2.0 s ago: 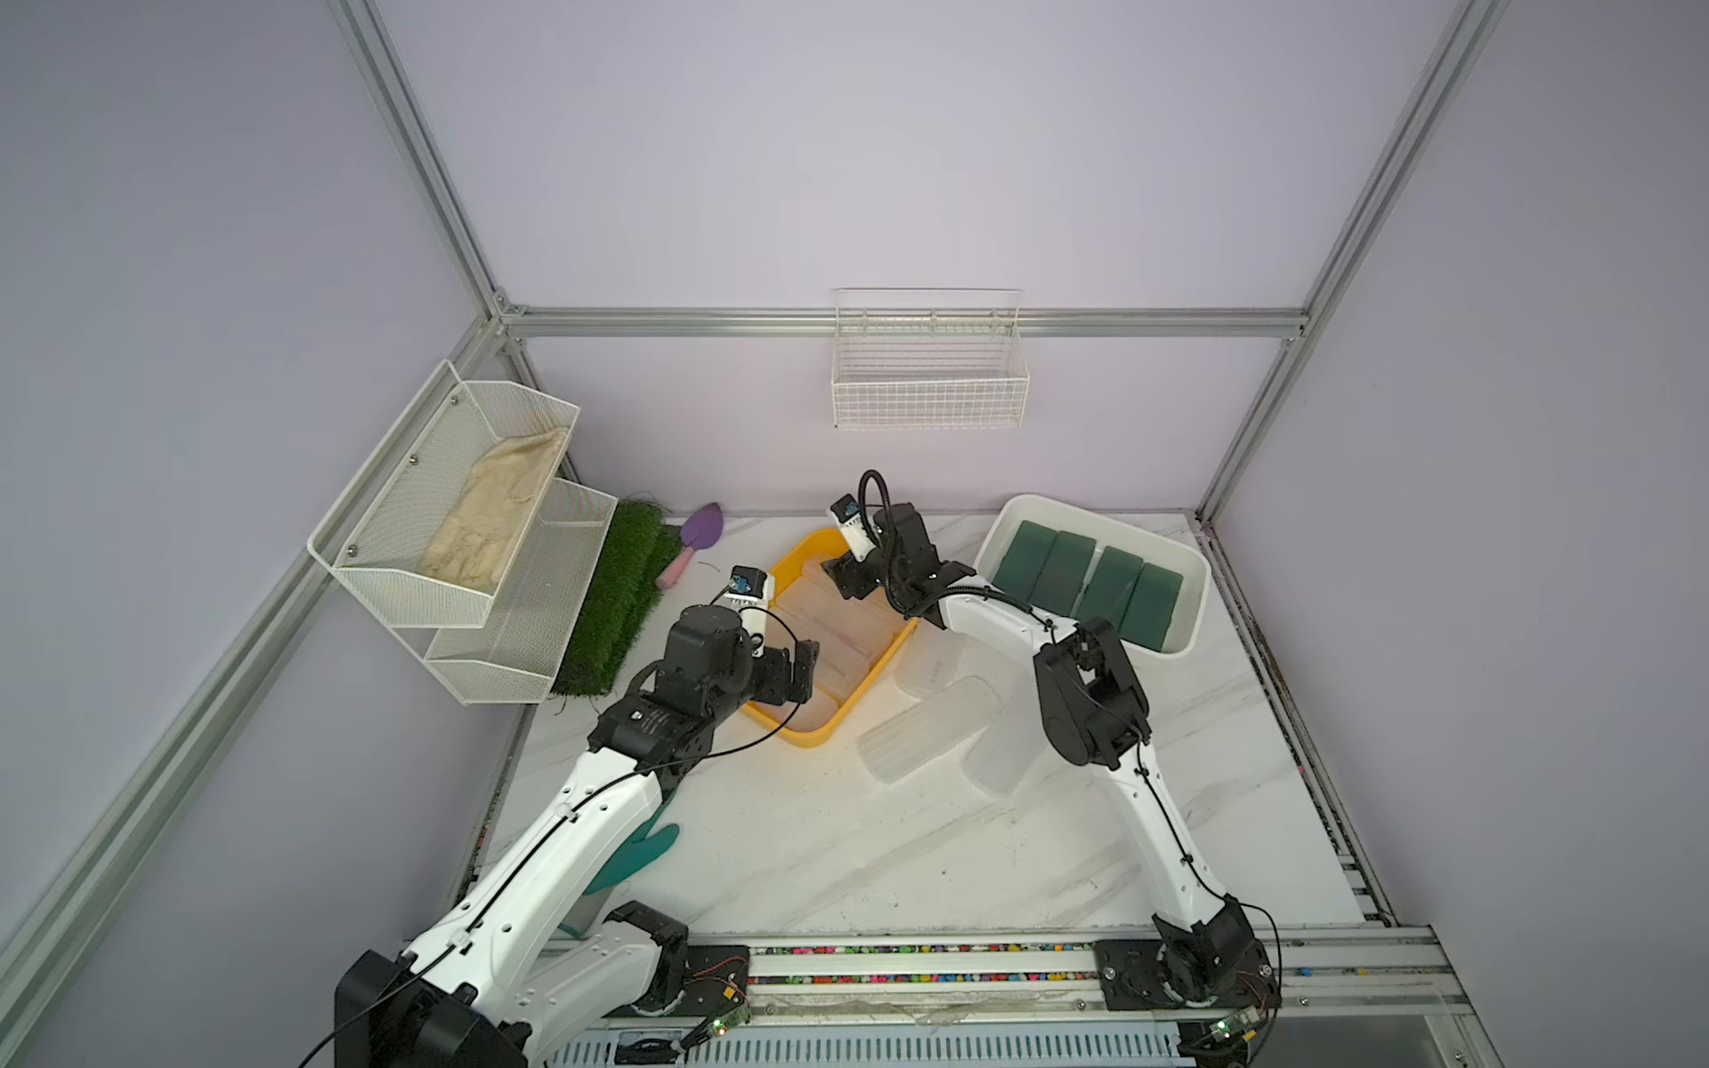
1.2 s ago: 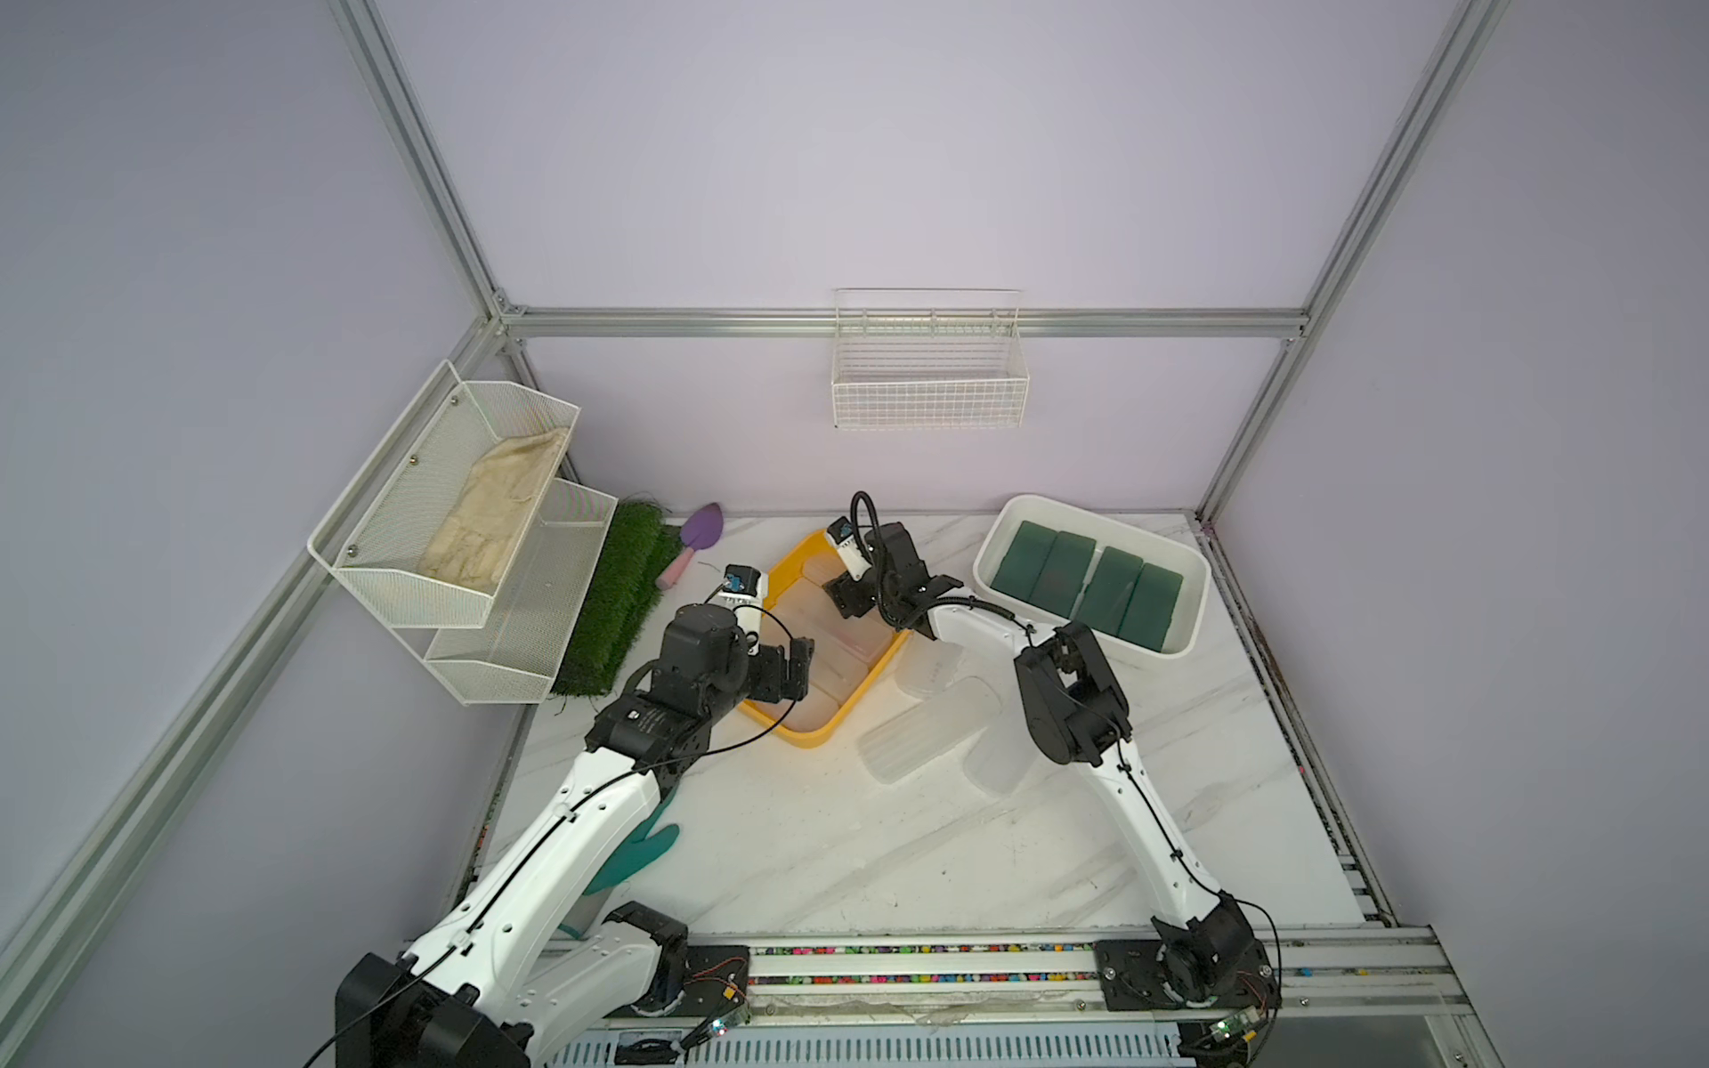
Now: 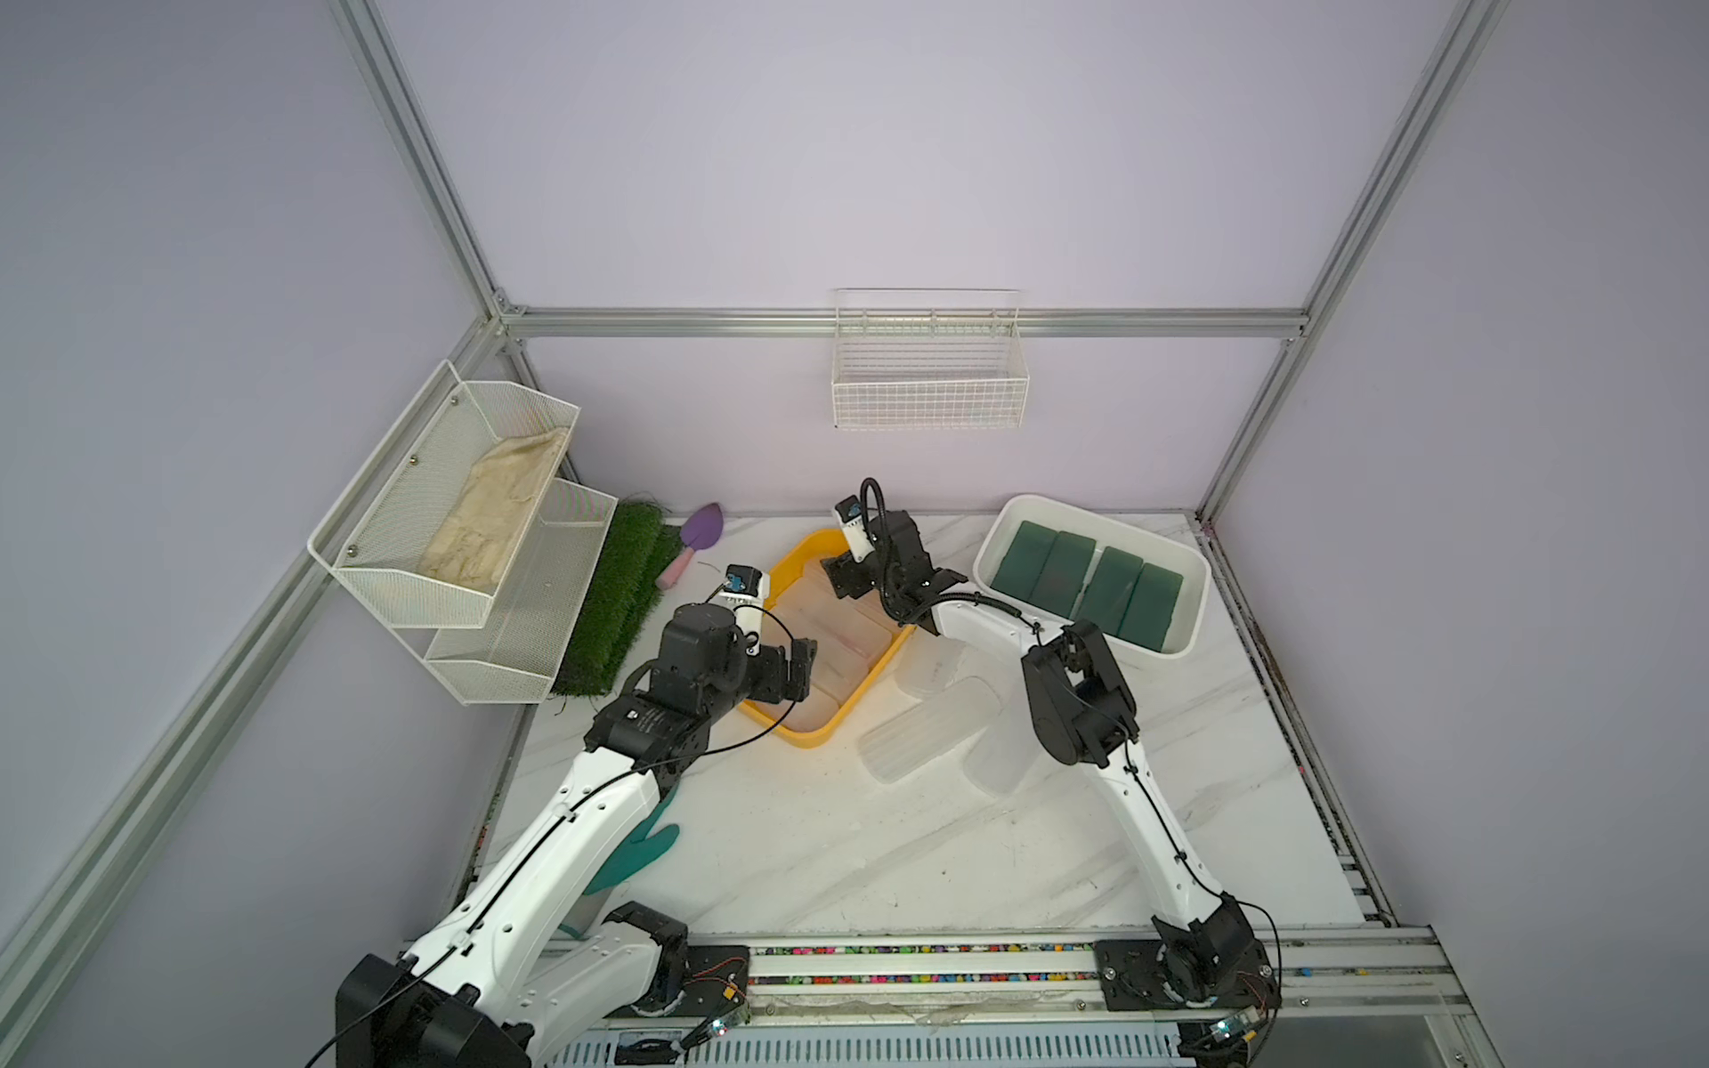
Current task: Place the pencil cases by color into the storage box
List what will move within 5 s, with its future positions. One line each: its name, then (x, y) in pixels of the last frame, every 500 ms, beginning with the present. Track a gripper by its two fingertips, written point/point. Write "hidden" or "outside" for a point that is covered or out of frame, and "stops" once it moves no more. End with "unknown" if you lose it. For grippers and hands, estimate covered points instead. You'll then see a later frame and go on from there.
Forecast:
robot's left gripper: (746, 634)/(814, 645) (746, 634)/(815, 645) (752, 632)/(819, 649) (816, 653)/(874, 693) (878, 704)/(925, 762) (898, 715)/(943, 776) stops
robot's right gripper: (819, 564)/(857, 541) (825, 583)/(862, 560) (840, 506)/(890, 494) (979, 540)/(1033, 554) (1019, 633)/(1073, 659) (1037, 683)/(1090, 719) (1024, 709)/(1081, 746) (1013, 708)/(1069, 743) stops

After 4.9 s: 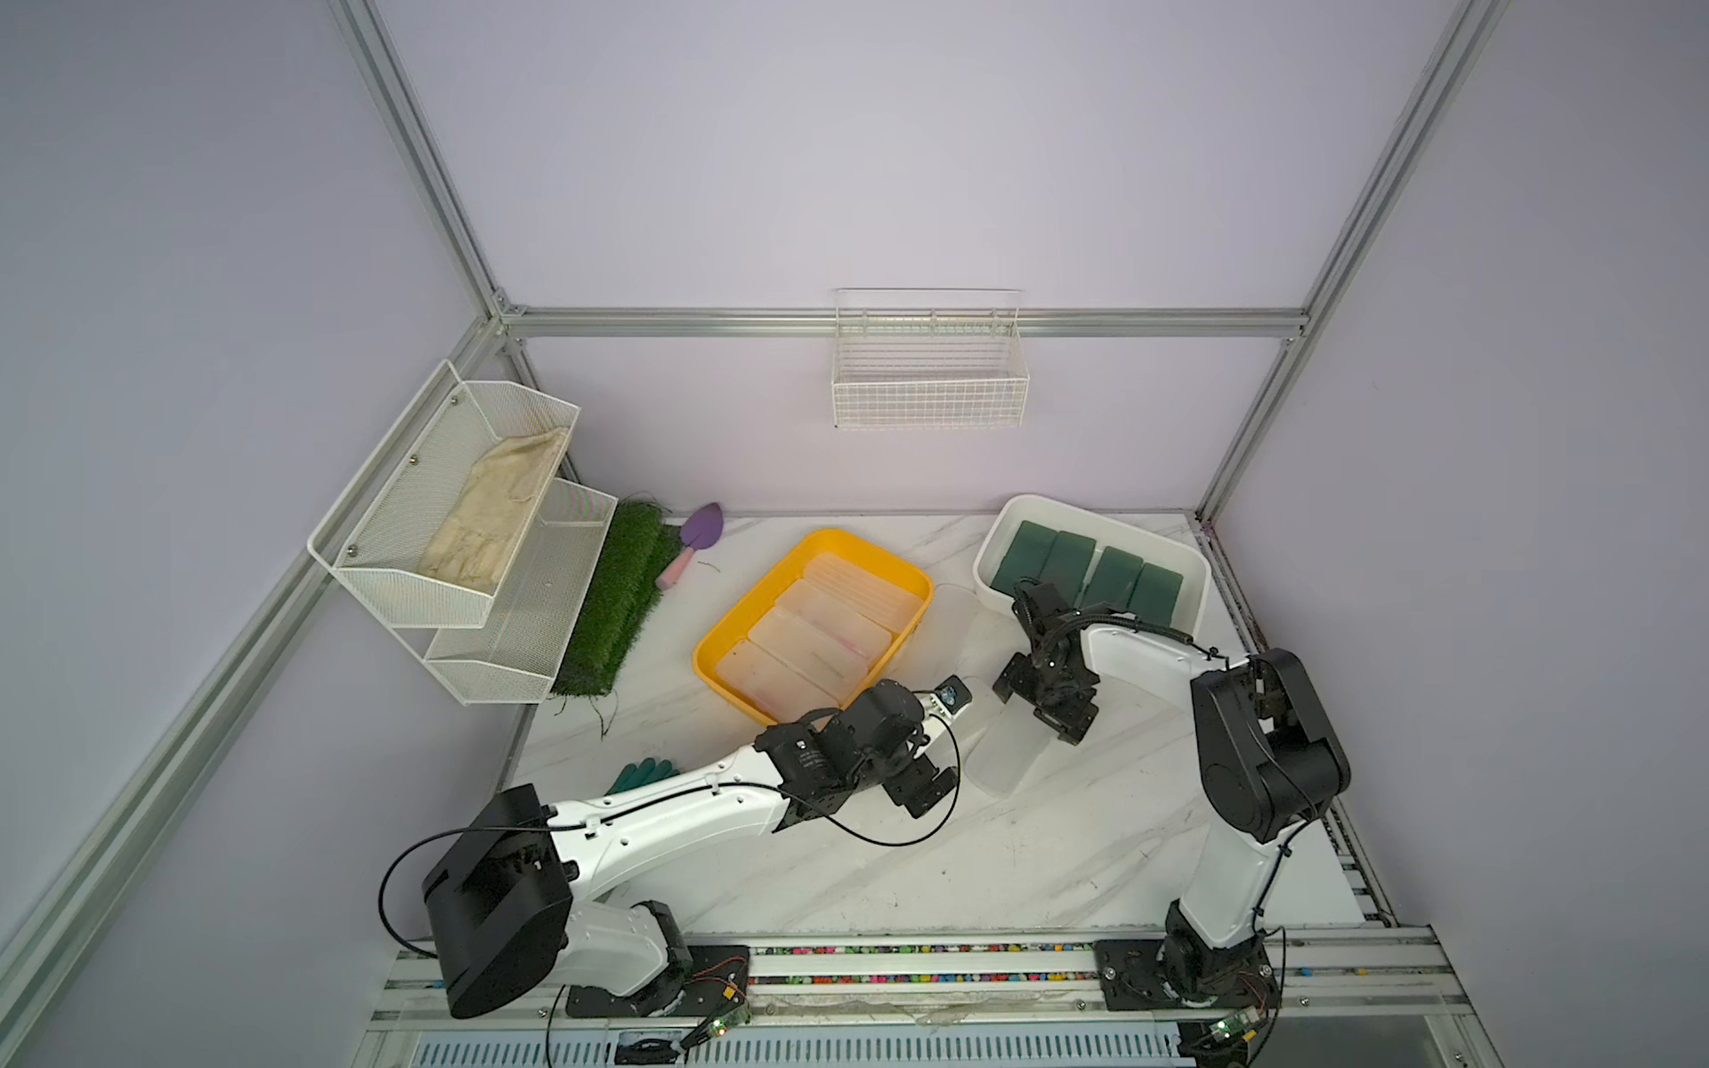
translucent white pencil case: (1017, 729) (1020, 732) (1044, 681) (956, 605) (860, 596) (807, 624) (787, 644) (774, 659) (772, 672) stops
robot's left gripper: (909, 710)/(955, 772) (901, 710)/(949, 769) (885, 707)/(940, 761) (808, 673)/(878, 695) (693, 705)/(762, 679) (652, 746)/(716, 701) (630, 751)/(693, 702) (631, 747)/(691, 696) (622, 743)/(684, 694) (612, 726)/(678, 682) (636, 688)/(707, 667)
robot's right gripper: (1009, 700)/(1059, 736) (1018, 702)/(1059, 730) (1037, 641)/(1081, 669) (974, 553)/(1020, 569) (820, 571)/(862, 562) (747, 616)/(784, 592) (738, 647)/(772, 617) (734, 659)/(766, 626) (730, 670)/(762, 635) (731, 685)/(761, 651) (728, 689)/(758, 656)

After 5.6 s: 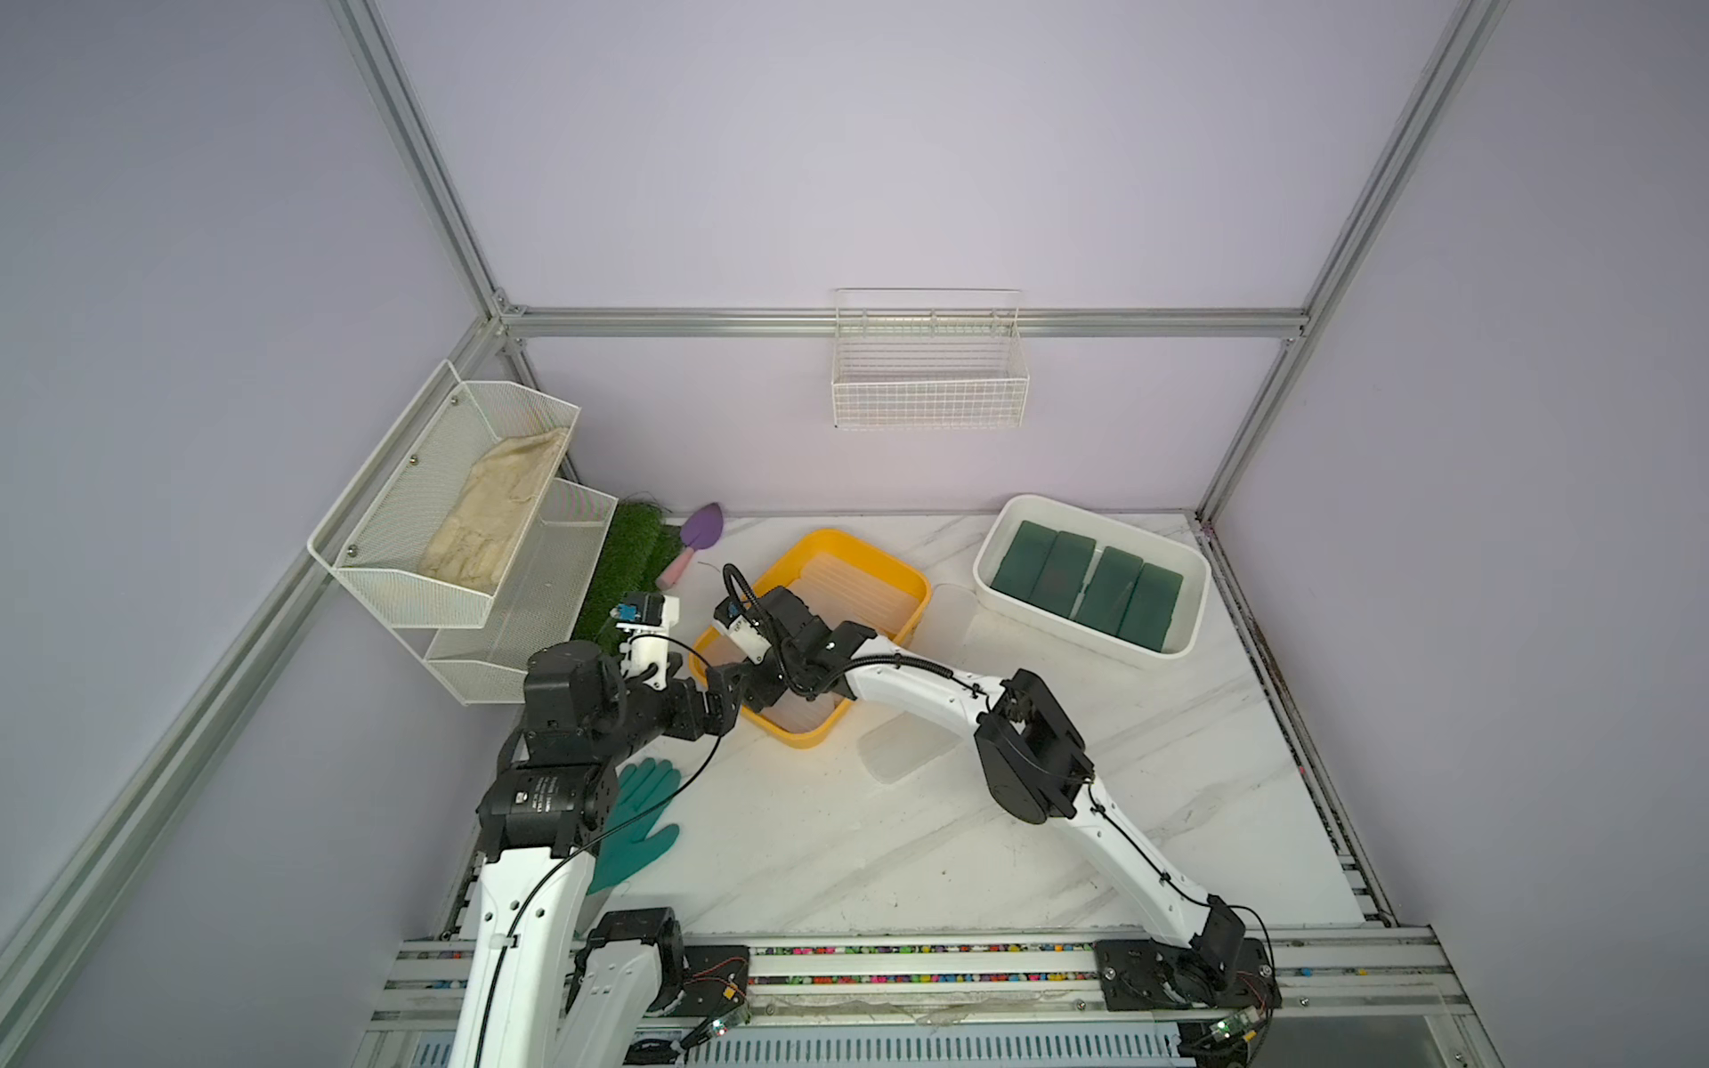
robot's left gripper: (684, 658)/(750, 668) (700, 648)/(762, 666) (711, 623)/(770, 652) (718, 595)/(778, 626) (803, 606)/(858, 649) (882, 671)/(924, 729) (897, 706)/(934, 763) (914, 703)/(955, 757) stops
robot's right gripper: (725, 692)/(755, 659) (716, 701)/(753, 658) (710, 677)/(749, 638) (806, 562)/(853, 551) (932, 549)/(983, 564) (996, 592)/(1046, 622) (1015, 619)/(1065, 652) (1030, 617)/(1079, 652) stops

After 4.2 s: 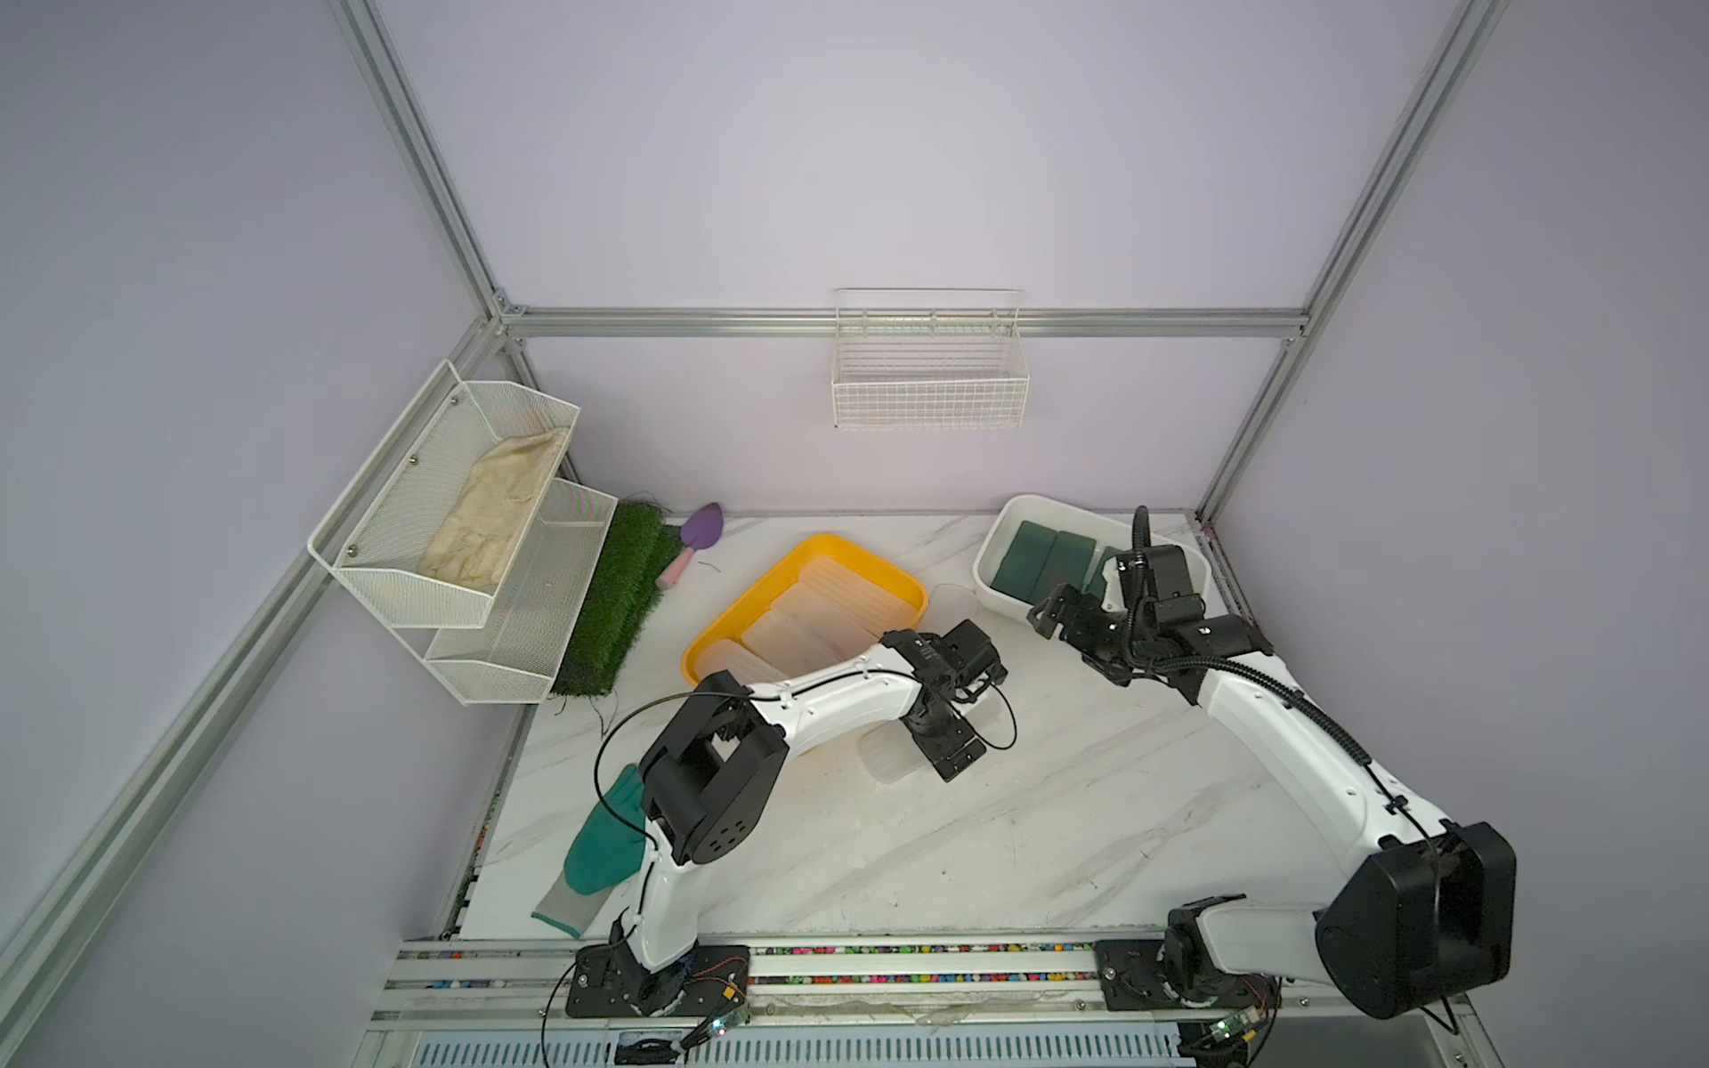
translucent white pencil case: (929, 726) (929, 726) (929, 726) (929, 726) (929, 733) (939, 710) (934, 678) (880, 637) (830, 600) (816, 617) (807, 627)
robot's left gripper: (919, 713)/(961, 766) (917, 712)/(957, 765) (911, 705)/(949, 756) (918, 710)/(954, 758) (924, 716)/(954, 753) (940, 705)/(971, 742) (921, 646)/(960, 676) (837, 591)/(885, 602) (812, 599)/(859, 593) (800, 616)/(844, 598) (788, 626)/(827, 597)
robot's right gripper: (1031, 615)/(1081, 650) (1031, 621)/(1081, 655) (1029, 619)/(1078, 652) (1028, 618)/(1077, 651) (1032, 616)/(1083, 649) (1063, 583)/(1116, 616) (1077, 563)/(1133, 591) (986, 591)/(1033, 597) (906, 674)/(947, 644) (899, 690)/(939, 649) (900, 695)/(940, 652)

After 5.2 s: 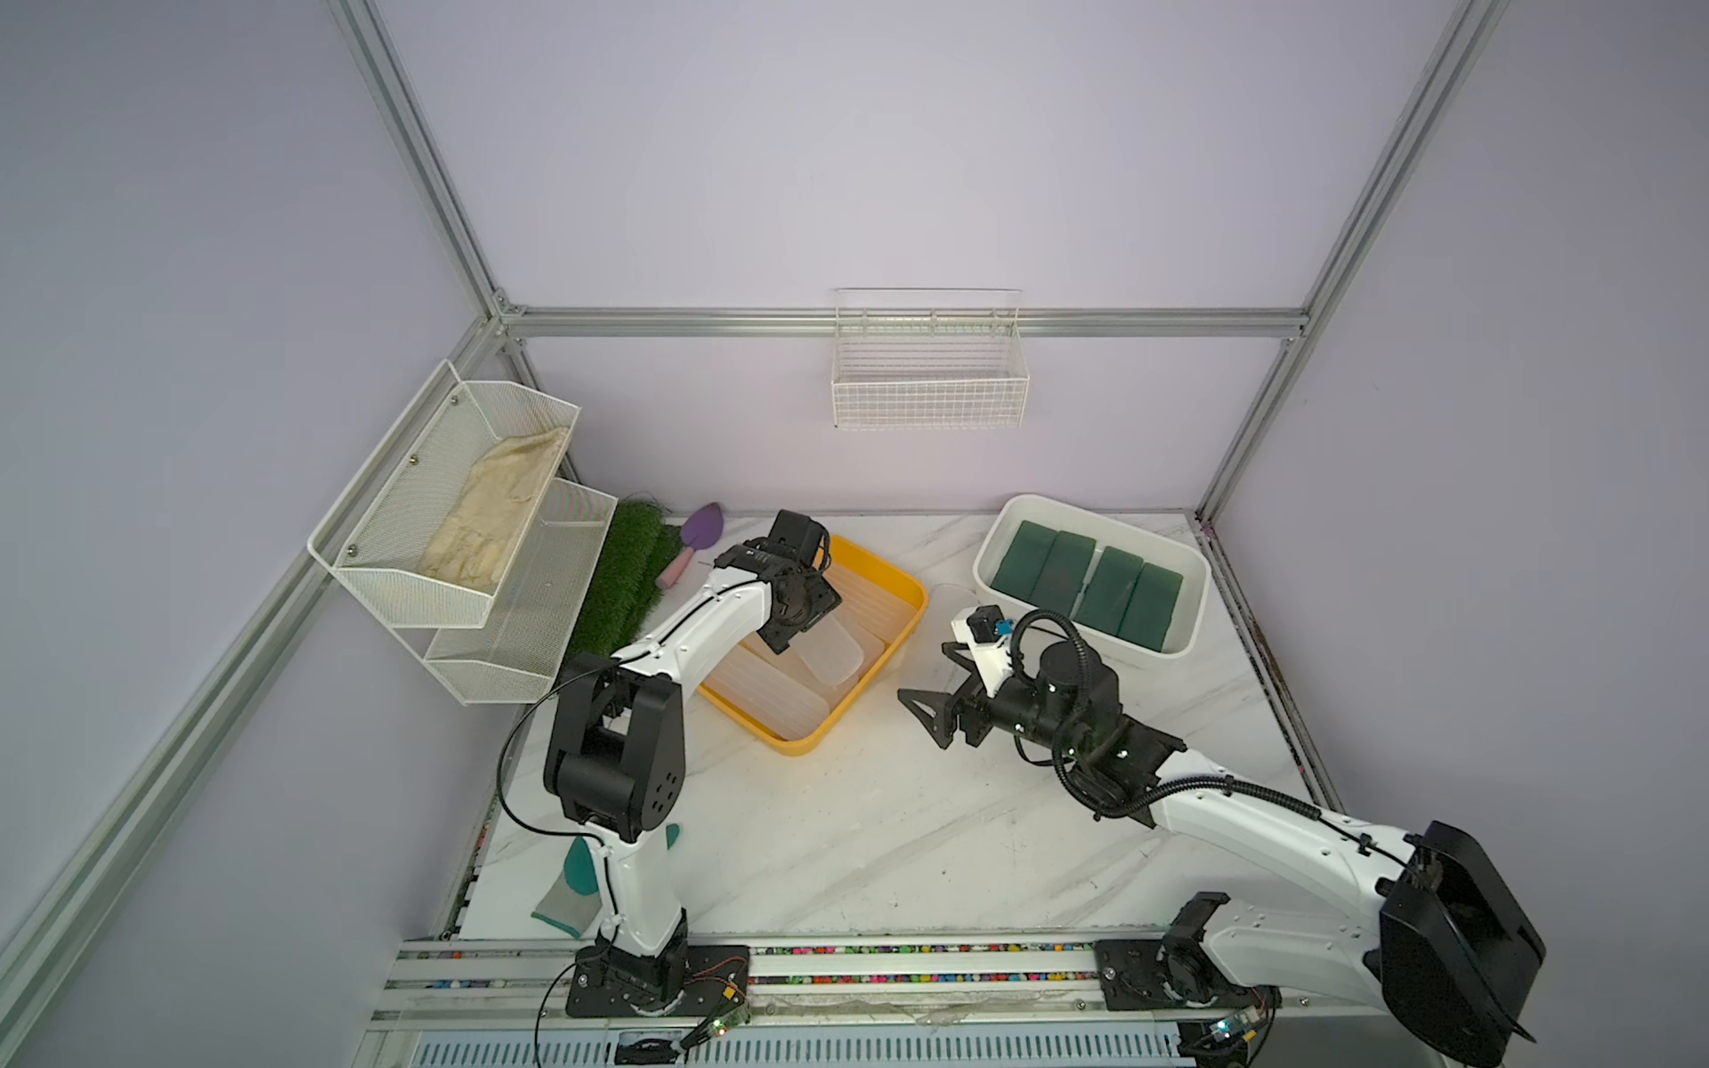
robot's left gripper: (787, 634)/(824, 603) (784, 662)/(814, 626) (782, 664)/(808, 625) (781, 667)/(805, 626) (779, 672)/(811, 618) (775, 639)/(815, 589) (782, 608)/(844, 589) (813, 638)/(879, 654) (806, 657)/(871, 676) stops
robot's right gripper: (900, 695)/(939, 652) (898, 698)/(937, 654) (896, 701)/(934, 656) (894, 704)/(932, 659) (893, 705)/(932, 661) (897, 692)/(942, 655) (918, 647)/(975, 636) (932, 652)/(988, 664) (918, 649)/(973, 664) (912, 643)/(966, 658) (911, 640)/(963, 652)

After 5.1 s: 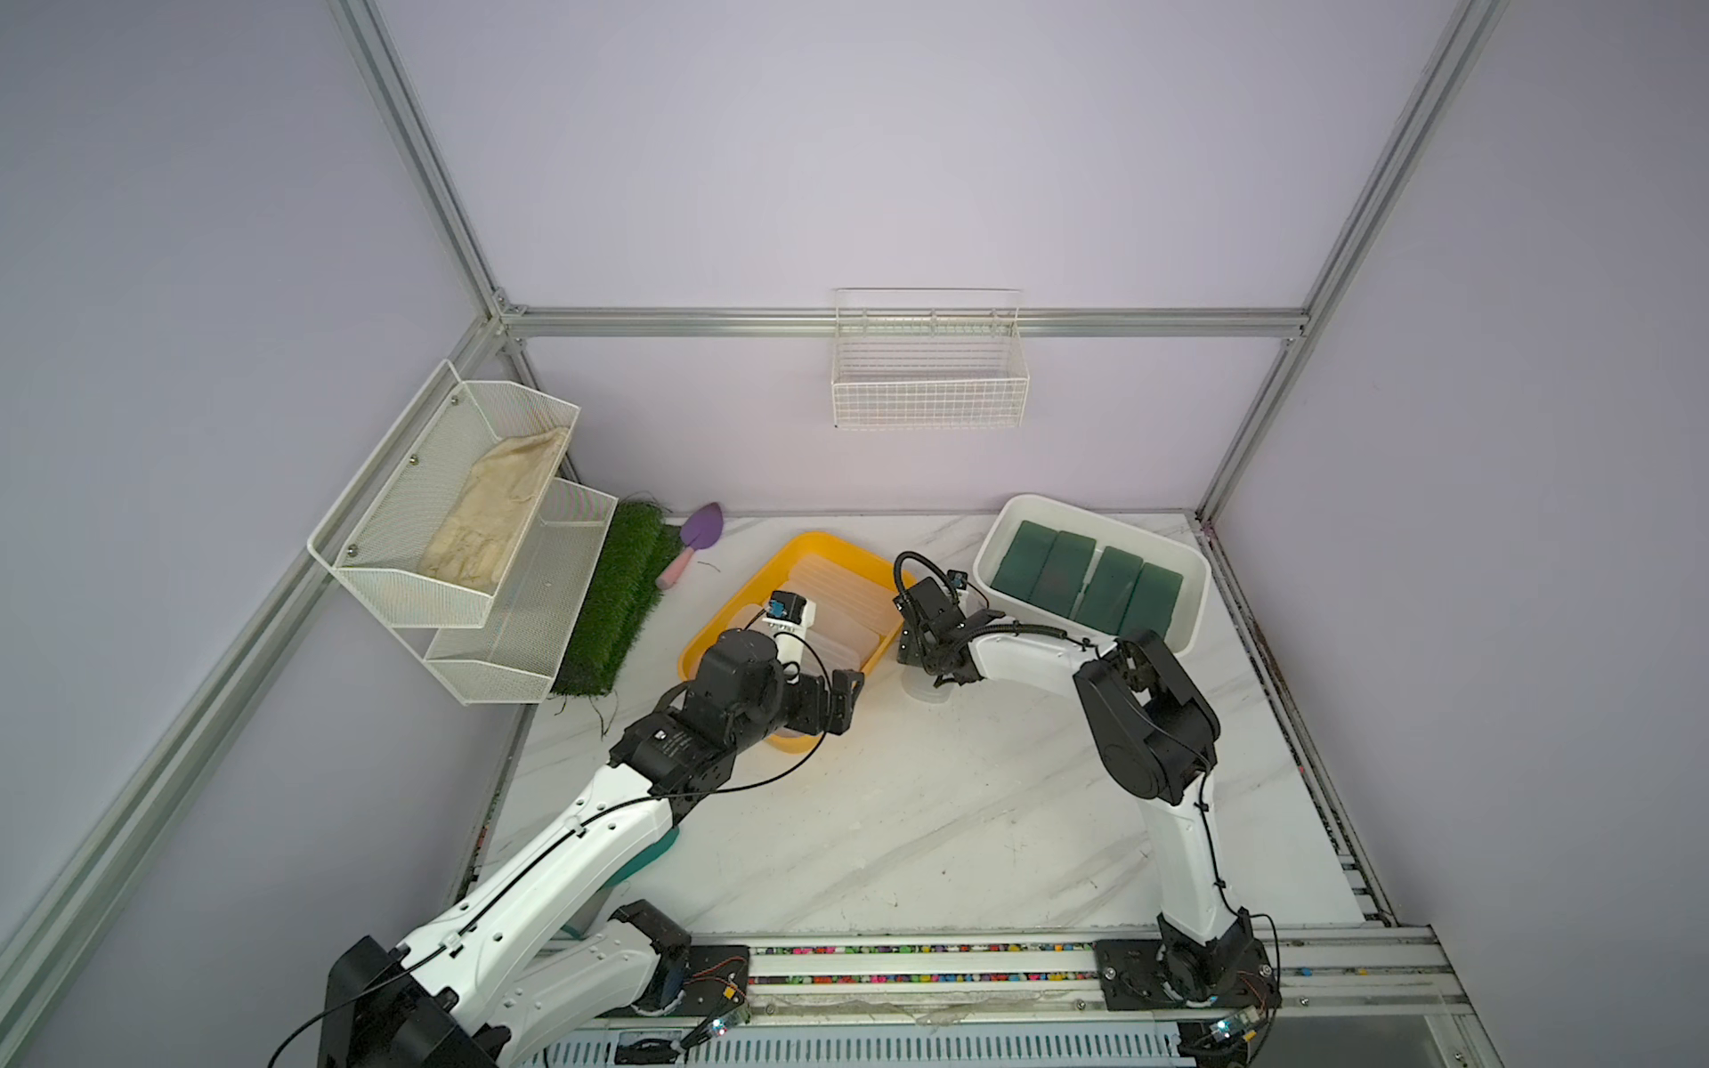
translucent white pencil case: (932, 643) (943, 697) (944, 699) (945, 701) (951, 692) (958, 646) (916, 595) (879, 577) (853, 583) (844, 588) (833, 590)
robot's left gripper: (796, 662)/(862, 678) (797, 664)/(862, 679) (787, 683)/(854, 695) (789, 666)/(855, 691) (797, 660)/(858, 697) (798, 658)/(857, 702) (781, 663)/(843, 706) (761, 671)/(827, 701) stops
robot's right gripper: (913, 643)/(963, 653) (926, 700)/(976, 703) (920, 708)/(979, 710) (917, 706)/(972, 707) (931, 698)/(980, 698) (932, 651)/(984, 645) (886, 608)/(934, 593) (846, 596)/(884, 575) (836, 605)/(867, 575) (828, 604)/(854, 570) (815, 609)/(839, 574)

